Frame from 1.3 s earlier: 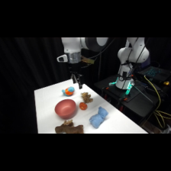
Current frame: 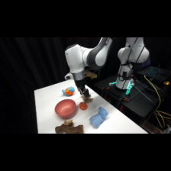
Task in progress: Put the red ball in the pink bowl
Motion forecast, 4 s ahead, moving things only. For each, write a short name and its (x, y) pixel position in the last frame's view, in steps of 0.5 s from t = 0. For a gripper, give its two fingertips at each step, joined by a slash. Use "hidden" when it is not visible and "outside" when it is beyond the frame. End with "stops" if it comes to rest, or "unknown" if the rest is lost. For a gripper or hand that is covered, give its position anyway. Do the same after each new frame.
red-orange ball: (83, 106) (83, 106) (83, 106) (83, 106) (84, 107) (84, 106) (82, 100) (76, 100) (71, 99)
robot gripper: (88, 100)/(81, 94) (87, 103)/(80, 97) (85, 106)/(79, 100) (85, 108)/(79, 102) (85, 108)/(81, 104) (84, 107)/(83, 105) (81, 100)/(81, 99) (76, 100)/(75, 98) (70, 100)/(70, 98)

